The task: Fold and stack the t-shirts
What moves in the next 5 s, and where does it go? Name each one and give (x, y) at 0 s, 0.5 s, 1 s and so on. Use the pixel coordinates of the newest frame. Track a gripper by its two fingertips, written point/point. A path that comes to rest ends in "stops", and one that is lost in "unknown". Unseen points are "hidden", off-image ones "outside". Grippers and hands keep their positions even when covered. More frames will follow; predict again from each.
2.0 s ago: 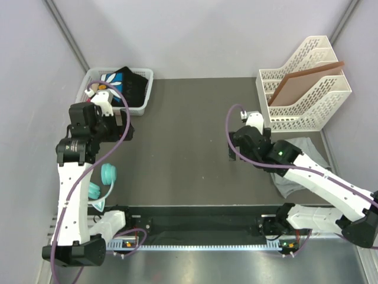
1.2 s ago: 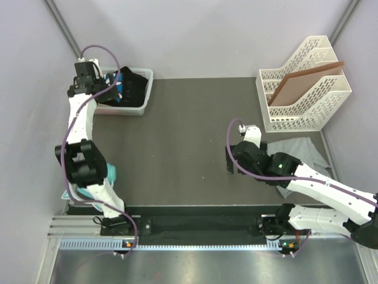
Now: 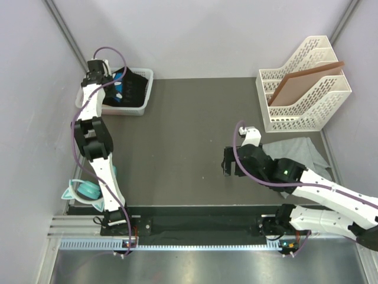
black t-shirt with daisy print: (123, 88) (123, 89) (122, 90) (122, 91) (122, 91) (122, 91) (132, 104) (165, 144) (176, 162) (182, 174) (182, 174)
robot's left gripper: (112, 95)/(114, 95) (105, 100)/(117, 99) (99, 100)/(116, 99) (94, 94)/(113, 93) (94, 104)/(111, 102) (104, 101)/(106, 101) (113, 70)/(116, 70) (156, 116)/(158, 117) (175, 136)/(177, 138) (166, 148)/(182, 158) (159, 150)/(174, 156)
robot's right gripper: (223, 164)/(243, 161) (222, 166)/(242, 163) (221, 170)/(241, 165) (218, 170)/(238, 165) (218, 171)/(238, 167) (220, 172)/(239, 168) (225, 170)/(245, 166) (241, 154)/(261, 154) (244, 154)/(264, 155) (232, 162)/(253, 160) (210, 174)/(228, 169)

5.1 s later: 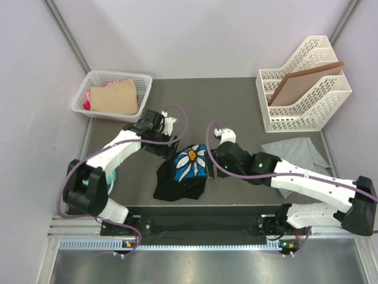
black t-shirt with daisy print: (182, 174) (190, 180) (195, 184) (195, 184) (195, 184) (195, 183) (169, 148) (129, 102) (152, 130) (188, 156) (208, 165)
robot's left gripper: (160, 153)/(175, 159) (185, 170)/(196, 178) (169, 140)/(183, 146) (178, 175)/(181, 176) (180, 174)/(191, 177) (184, 186)/(185, 186) (164, 106)/(164, 106) (98, 71)/(98, 71) (166, 92)/(166, 93) (216, 132)/(220, 137) (183, 102)/(198, 109)
robot's right gripper: (206, 170)/(224, 165) (208, 161)/(226, 156) (207, 162)/(225, 156) (206, 173)/(223, 167) (208, 170)/(225, 165) (211, 168)/(229, 163) (214, 166)/(232, 161) (216, 163)/(233, 159) (224, 163)/(241, 159) (223, 167)/(240, 163) (221, 171)/(240, 166)

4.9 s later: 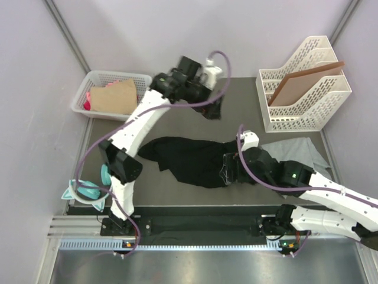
black t-shirt with daisy print: (208, 165) (209, 166) (209, 166) (209, 166) (209, 166) (209, 166) (209, 166) (209, 166) (209, 166) (210, 165) (206, 138)
robot's left gripper: (206, 108)/(220, 118) (160, 134)/(175, 141) (152, 141)/(166, 147) (152, 137)/(167, 142) (153, 138)/(167, 144) (150, 142)/(160, 146) (140, 142)/(152, 147) (147, 153)/(147, 154) (139, 149)/(149, 154) (145, 153)/(145, 153) (135, 106)/(135, 106)
robot's right gripper: (221, 172)/(239, 167) (228, 167)/(247, 163) (243, 168)/(261, 169) (249, 162)/(265, 166) (250, 164)/(257, 166) (252, 165)/(253, 165) (252, 164)/(253, 164) (254, 162)/(255, 162) (255, 162)/(255, 163) (255, 162)/(256, 162) (264, 127)/(264, 127)

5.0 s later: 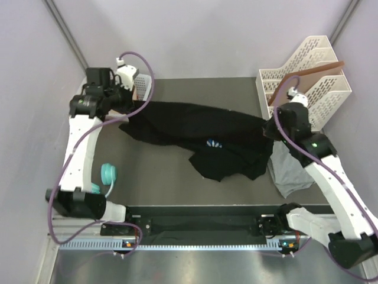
black t-shirt with daisy print: (206, 135) (214, 147) (213, 176) (205, 176) (201, 172) stops
robot's left gripper: (133, 105)/(133, 105) (106, 108)/(106, 108) (109, 127)/(109, 127) (135, 140)/(135, 140) (124, 123)/(140, 131) (136, 140)/(151, 152) (134, 152)/(148, 164) (137, 154)/(142, 158) (139, 157)/(139, 157) stops
robot's right gripper: (266, 126)/(266, 126) (297, 136)/(297, 137) (305, 141)/(305, 141) (258, 129)/(259, 129) (247, 127)/(248, 127) (244, 117)/(260, 121) (255, 150)/(269, 154) (254, 156)/(266, 161) (253, 161)/(267, 166) (256, 163)/(265, 166) (257, 160)/(266, 162)

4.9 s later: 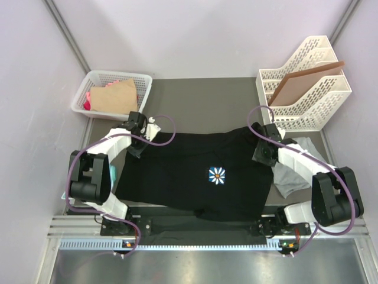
robot's left gripper: (137, 155)/(137, 155) (136, 155)/(136, 155) (133, 141)/(133, 141) (122, 130)/(122, 130) (125, 112)/(125, 112) (124, 127)/(124, 127) (122, 143)/(124, 146) (119, 134)/(131, 147) (128, 130)/(140, 140) stops
robot's right gripper: (257, 160)/(266, 163) (261, 159)/(262, 159) (265, 135)/(266, 135) (271, 139)/(271, 139) (264, 124)/(264, 124) (269, 135)/(269, 135) (255, 172)/(265, 176) (243, 140)/(250, 143) (244, 145)/(251, 147) (246, 142)/(246, 142) (260, 143)/(260, 143)

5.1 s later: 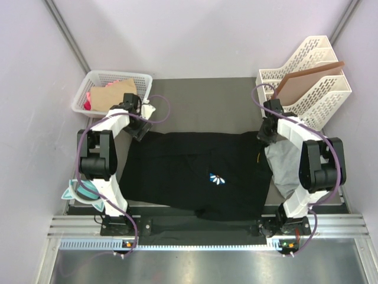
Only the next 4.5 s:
black t-shirt with daisy print: (197, 173) (197, 173) (193, 171) (193, 171) (193, 171) (193, 171) (193, 169) (194, 164) (195, 161) (195, 155)
robot's left gripper: (129, 132)/(140, 140) (129, 131)/(140, 138) (118, 129)/(130, 134) (107, 115)/(123, 122) (133, 137)/(145, 145) (131, 136)/(143, 145) (126, 129)/(139, 137) (136, 141)/(147, 147) (137, 137)/(147, 142) (139, 131)/(149, 136)
robot's right gripper: (262, 142)/(262, 143) (260, 146)/(261, 146) (256, 145)/(258, 145) (254, 123)/(268, 127) (246, 153)/(257, 156) (245, 160)/(255, 161) (245, 153)/(255, 153) (245, 135)/(254, 136) (244, 131)/(252, 131) (243, 121)/(251, 123)

